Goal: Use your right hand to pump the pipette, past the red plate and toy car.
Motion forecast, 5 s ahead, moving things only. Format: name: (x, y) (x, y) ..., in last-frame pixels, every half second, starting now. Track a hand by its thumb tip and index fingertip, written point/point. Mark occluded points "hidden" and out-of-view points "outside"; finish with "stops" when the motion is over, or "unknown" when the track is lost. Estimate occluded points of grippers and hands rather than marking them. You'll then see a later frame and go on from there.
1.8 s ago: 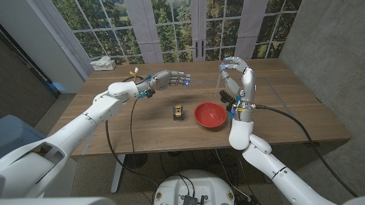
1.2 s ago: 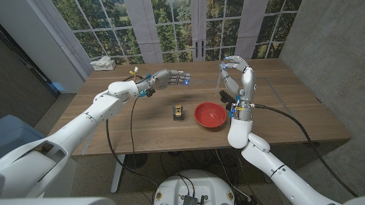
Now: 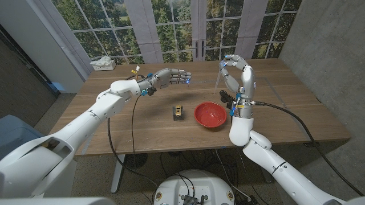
clear plastic pipette: (218, 77) (219, 76) (221, 75) (223, 74) (226, 73) (231, 75) (236, 79) (240, 84) (242, 89) (244, 93) (245, 96)
left robot hand: (190, 81)/(191, 73) (190, 81)/(191, 74) (190, 81)/(192, 74) (188, 81)/(190, 74) (187, 80)/(188, 74) (184, 80)/(185, 73) (180, 79)/(181, 72) (175, 77)/(176, 70) (169, 76)/(169, 68) (162, 75)/(162, 67) (157, 75)/(156, 65)
right robot hand: (221, 63)/(225, 56) (222, 62)/(226, 55) (223, 62)/(227, 55) (225, 61)/(230, 54) (229, 61)/(233, 54) (233, 62)/(237, 56) (238, 65)/(242, 60) (242, 70)/(246, 66) (244, 76)/(248, 72) (246, 80)/(249, 77) (247, 84)/(250, 81)

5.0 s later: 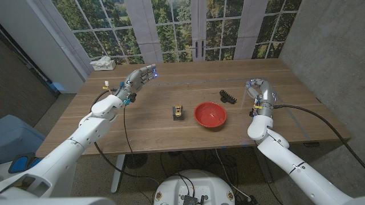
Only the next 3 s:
clear plastic pipette: (245, 96) (248, 99) (249, 98) (249, 97) (249, 94) (249, 89) (249, 83)
left robot hand: (157, 75)/(156, 65) (152, 74)/(149, 63) (151, 74)/(148, 62) (151, 74)/(146, 61) (151, 73)/(144, 61) stops
right robot hand: (247, 84)/(250, 81) (249, 87)/(251, 85) (247, 86)/(250, 84) (245, 84)/(249, 83) (244, 82)/(248, 80) (244, 78)/(247, 73) (244, 74)/(246, 67)

